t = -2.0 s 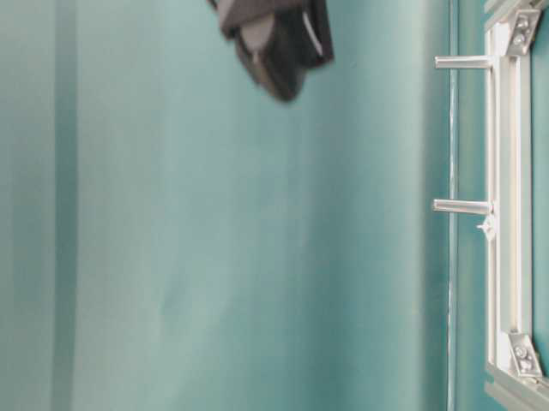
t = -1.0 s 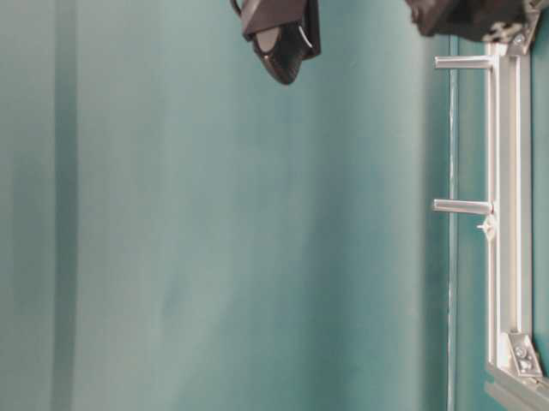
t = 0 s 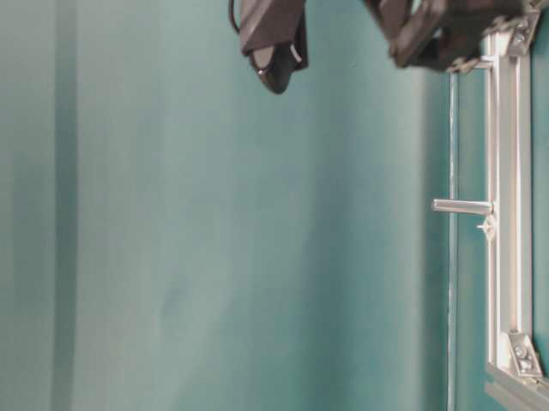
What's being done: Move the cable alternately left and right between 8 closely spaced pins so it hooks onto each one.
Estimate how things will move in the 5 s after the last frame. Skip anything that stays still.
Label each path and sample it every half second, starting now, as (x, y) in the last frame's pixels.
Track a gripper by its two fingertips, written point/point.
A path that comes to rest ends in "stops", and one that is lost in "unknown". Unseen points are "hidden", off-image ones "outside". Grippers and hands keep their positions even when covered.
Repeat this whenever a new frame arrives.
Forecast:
robot's right gripper: outside outside (536, 88)/(537, 64) (541, 134)/(543, 110) outside outside outside outside outside outside outside

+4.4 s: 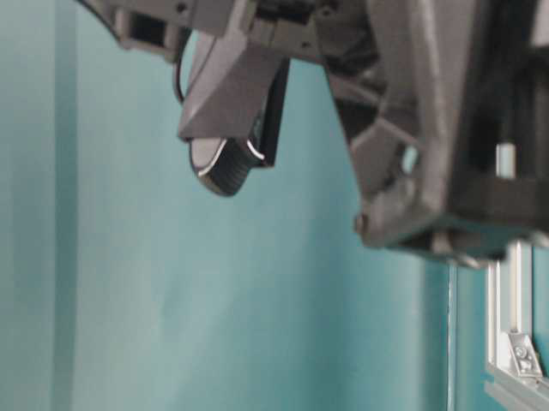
robot's right gripper: outside outside outside outside outside outside outside outside (537, 322)/(540, 297) (542, 397)/(547, 370) outside/(543, 398)

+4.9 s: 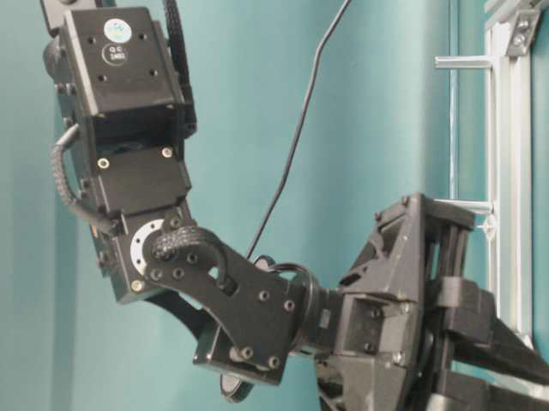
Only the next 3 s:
robot's right gripper: outside/(538, 389) outside outside outside outside outside outside

